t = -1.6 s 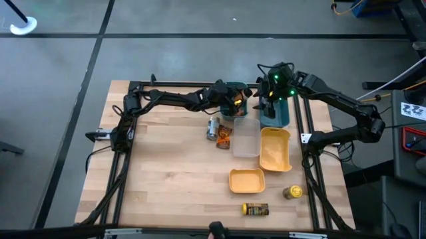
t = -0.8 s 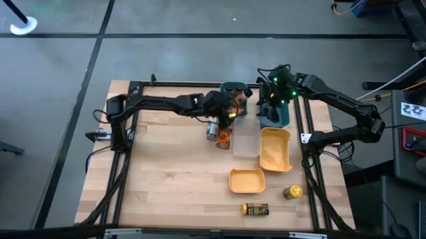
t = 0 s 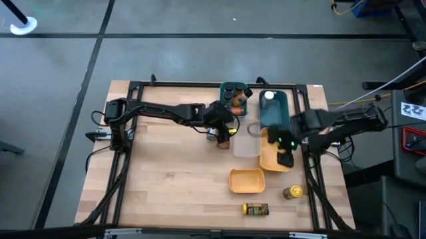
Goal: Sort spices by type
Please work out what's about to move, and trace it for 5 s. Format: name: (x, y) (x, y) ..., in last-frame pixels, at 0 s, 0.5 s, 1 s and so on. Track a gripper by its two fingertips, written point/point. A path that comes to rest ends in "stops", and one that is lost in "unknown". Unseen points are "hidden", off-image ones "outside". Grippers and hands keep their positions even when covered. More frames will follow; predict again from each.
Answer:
robot's right gripper: (277, 161)/(279, 150) (292, 181)/(296, 169) (296, 195)/(300, 182) (295, 195)/(299, 183) (294, 196)/(298, 184) (292, 197)/(296, 185) stops

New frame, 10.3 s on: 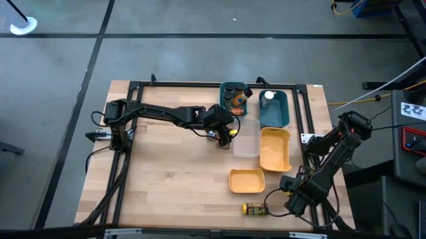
robot's right gripper: (296, 197)/(299, 186) (296, 198)/(299, 187) (293, 196)/(296, 185) (291, 188)/(292, 176) (290, 182)/(290, 170) (279, 166)/(278, 155) (273, 159)/(272, 148) (271, 159)/(270, 148) (267, 160)/(267, 148) (267, 156)/(266, 144) (266, 177)/(266, 164)

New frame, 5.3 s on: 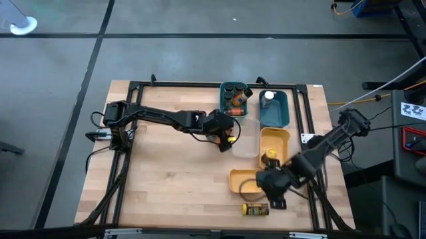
yellow-lidded spice jar with dark label: (256, 209) (256, 209) (256, 209) (256, 209) (256, 209) (256, 207) (260, 206) (252, 197) (242, 193) (239, 191) (239, 190)
robot's left gripper: (231, 127)/(235, 137) (232, 141)/(235, 152) (231, 153)/(234, 165) (231, 159)/(232, 171) (231, 159)/(232, 172) (231, 159)/(232, 172) (231, 165)/(230, 178) (237, 184)/(231, 198) stops
robot's right gripper: (265, 196)/(264, 182) (262, 219)/(260, 204) (261, 218)/(260, 204) (260, 217)/(260, 203) (259, 216)/(260, 203) (259, 213)/(260, 203) (264, 213)/(265, 202) (254, 204)/(256, 193) (242, 197)/(244, 186) (237, 196)/(239, 185) (236, 197)/(238, 185)

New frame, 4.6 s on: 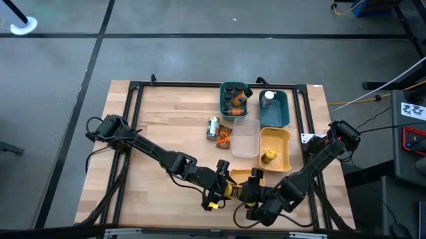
yellow-lidded spice jar with dark label: (238, 191) (239, 190) (239, 190) (242, 186) (253, 166) (262, 140) (266, 133) (266, 136) stops
robot's left gripper: (236, 184)/(231, 198) (237, 184)/(233, 195) (237, 184)/(233, 195) (238, 182)/(234, 193) (251, 157)/(250, 169) (258, 135)/(259, 144) (263, 130)/(265, 138) stops
robot's right gripper: (237, 197)/(239, 185) (237, 197)/(238, 185) (239, 203)/(240, 191) (251, 203)/(252, 190) (267, 185)/(268, 171) (284, 161)/(286, 148) (278, 144)/(283, 131) (281, 129)/(284, 123) (277, 131)/(277, 129) (274, 133)/(274, 132) (272, 133)/(272, 133)

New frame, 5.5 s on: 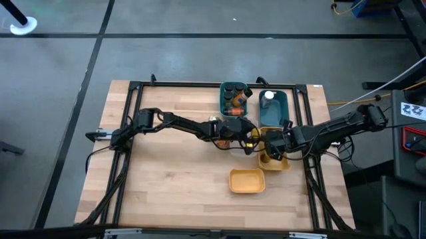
robot's left gripper: (260, 131)/(263, 139) (260, 130)/(263, 138) (260, 130)/(263, 138) (260, 128)/(263, 137) (261, 128)/(263, 137) (261, 127)/(264, 138) (261, 127)/(264, 138) (252, 125)/(255, 136) (231, 132)/(233, 143) (222, 142)/(221, 153) (223, 138)/(222, 149)

